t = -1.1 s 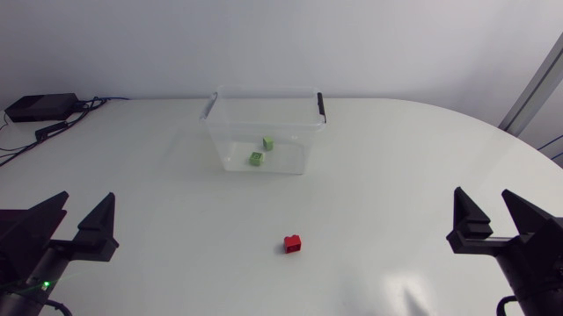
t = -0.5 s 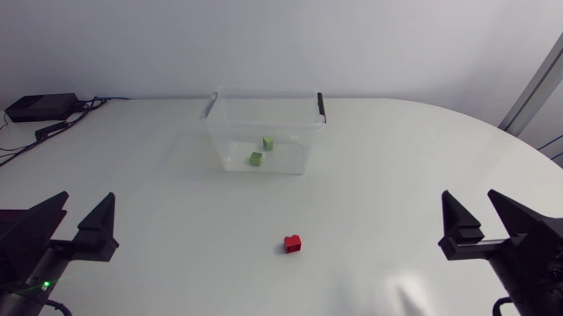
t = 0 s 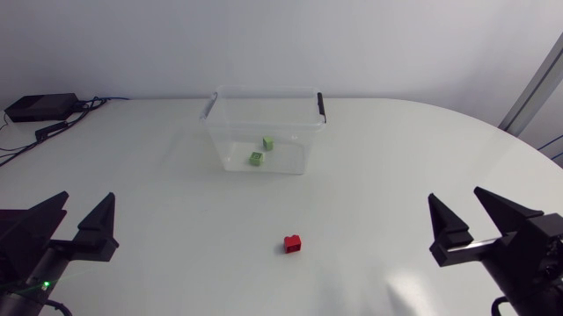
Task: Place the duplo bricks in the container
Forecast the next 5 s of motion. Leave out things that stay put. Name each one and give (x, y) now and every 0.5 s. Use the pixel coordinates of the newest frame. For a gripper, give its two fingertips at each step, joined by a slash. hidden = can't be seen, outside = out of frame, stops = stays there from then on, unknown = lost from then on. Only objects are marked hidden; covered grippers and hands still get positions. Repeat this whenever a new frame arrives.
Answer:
red duplo brick: (292, 243) (292, 243) (292, 243) hidden (292, 243) (297, 243) (297, 243) (297, 243) (298, 242) (297, 210) (294, 133)
robot's right gripper: (423, 199)/(470, 193) (381, 189)/(423, 176) (316, 207)/(355, 197) (287, 250)/(326, 240) (277, 252)/(312, 243) (289, 237)/(296, 235) (281, 240)/(314, 232) (280, 250)/(319, 247) (288, 244)/(306, 242) (297, 237)/(310, 235) (288, 134)/(302, 134)

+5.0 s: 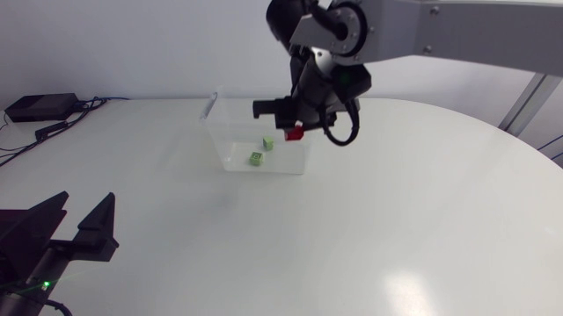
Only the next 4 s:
red duplo brick: (294, 133) (294, 116) (282, 152) (274, 155) stops
robot's right gripper: (288, 134)/(302, 134) (283, 99)/(296, 98) (278, 96)/(315, 94) (375, 62)/(430, 61) (457, 142)/(517, 131) (418, 202)/(472, 180) (376, 231)/(419, 201) (395, 215)/(440, 194) (430, 199)/(478, 194)

